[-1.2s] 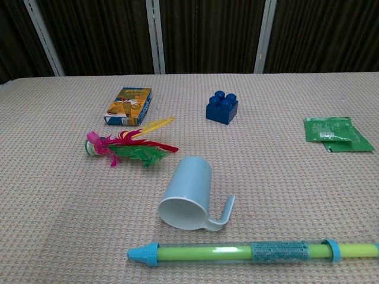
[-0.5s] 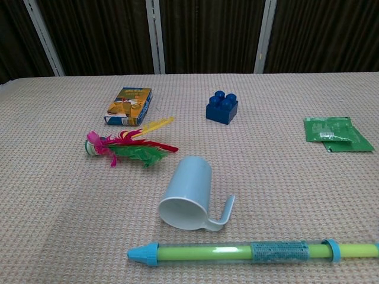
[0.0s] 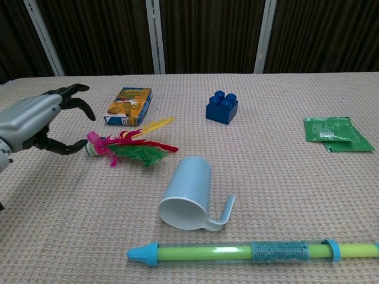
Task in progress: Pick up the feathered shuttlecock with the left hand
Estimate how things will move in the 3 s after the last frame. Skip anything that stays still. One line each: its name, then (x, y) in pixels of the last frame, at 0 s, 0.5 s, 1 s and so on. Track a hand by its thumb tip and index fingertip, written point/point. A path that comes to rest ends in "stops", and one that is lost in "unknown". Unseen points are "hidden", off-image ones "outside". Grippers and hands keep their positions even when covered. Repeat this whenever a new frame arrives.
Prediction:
colorful feathered shuttlecock: (128, 145) (128, 145) (128, 146) (124, 141) (91, 134) (80, 125) (75, 115)
left robot hand: (86, 141)/(94, 120) (139, 138)/(144, 119) (154, 144)/(156, 124) (150, 124)/(147, 113) (91, 104)/(92, 96) outside outside

